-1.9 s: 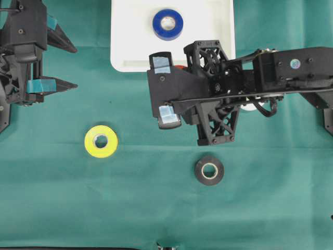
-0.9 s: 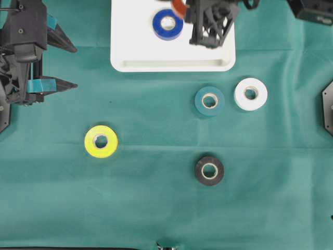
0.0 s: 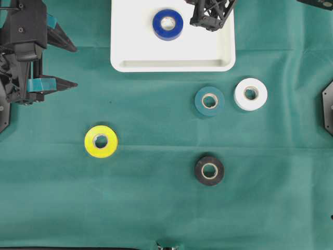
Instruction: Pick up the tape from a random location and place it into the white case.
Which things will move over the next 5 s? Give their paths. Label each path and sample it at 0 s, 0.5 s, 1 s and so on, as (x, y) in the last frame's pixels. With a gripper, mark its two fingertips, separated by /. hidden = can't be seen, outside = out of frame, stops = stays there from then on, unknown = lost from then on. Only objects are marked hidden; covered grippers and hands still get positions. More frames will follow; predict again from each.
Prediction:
red tape roll: hidden (208, 0) (206, 8) (204, 16) (203, 24) (202, 32) stops
robot's right gripper: outside (200, 5)/outside (199, 10)/outside (201, 34)/(205, 23) (196, 46)/(200, 35) (197, 46)/(200, 35) (192, 54)/(202, 24) (193, 44)/(204, 13) (195, 27)/outside (198, 19)/outside (188, 67)/(196, 25)

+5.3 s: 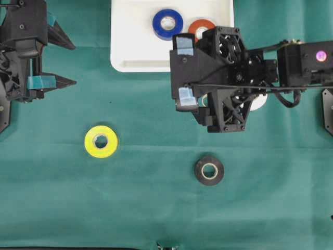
robot's left gripper: (74, 44)/(76, 86) (74, 43)/(76, 86) (74, 43)/(76, 85) (75, 42)/(77, 85) (74, 42)/(77, 85) (78, 76)/(71, 120) (81, 87)/(71, 131) (116, 101)/(105, 145) (177, 116)/(166, 163) (217, 128)/(204, 175) (226, 131)/(211, 178)
robot's right gripper: (188, 107)/(191, 63) (202, 103)/(206, 59) (254, 96)/(260, 52) (275, 95)/(280, 52) (274, 96)/(279, 52) (274, 96)/(279, 52) (273, 96)/(278, 53) (272, 96)/(277, 53) (271, 95)/(276, 52) stops

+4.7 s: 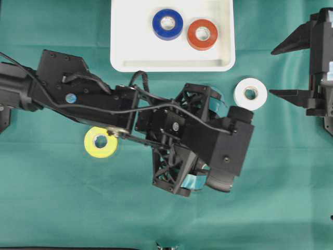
black tape roll: (209, 170) (209, 170) (209, 170) (209, 170) (209, 170) (209, 170) (209, 170) (208, 170) (207, 170) (203, 168) (208, 170)
robot's left gripper: (225, 130)/(210, 178) (226, 131)/(212, 178) (227, 132)/(212, 178) (225, 133)/(213, 173) (219, 138)/(209, 174) (219, 144)/(209, 178) (219, 144)/(209, 177) (218, 146)/(210, 173) (212, 156)/(210, 162) (210, 156)/(208, 162) (213, 154)/(211, 161)

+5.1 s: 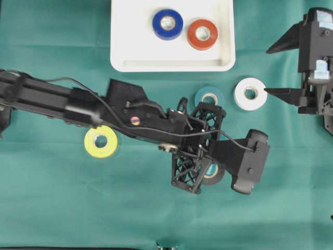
black tape roll: (209, 170) (213, 169) (216, 167) (217, 160) (216, 152) (216, 129) (203, 66) (192, 13) (189, 10) (184, 13) (169, 17)
robot's left gripper: (215, 153)/(213, 160) (222, 150)/(219, 159) (224, 144)/(221, 154) (224, 143)/(221, 152) (224, 143)/(220, 152) (221, 116)/(219, 125) (208, 45)/(208, 54) outside outside outside outside

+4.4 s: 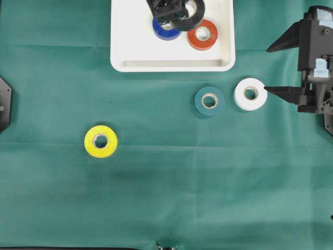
black tape roll: (186, 12) (171, 17) (156, 21) (143, 28) (135, 43) (137, 45) (138, 49) stops
robot's left gripper: outside outside outside (141, 9)/(142, 16) (134, 27)/(135, 33) (133, 30)/(135, 36) (134, 26)/(138, 38) (131, 17)/(141, 48) (132, 16)/(142, 47) (140, 5)/(149, 41) outside/(148, 25)

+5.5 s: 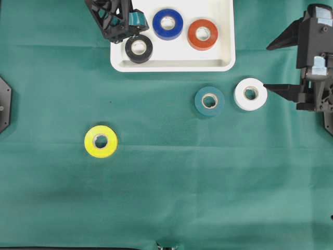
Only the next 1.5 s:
robot's left gripper: outside/(148, 31) (136, 9)/(141, 52) (143, 56)/(138, 101) (142, 58)/(138, 103)

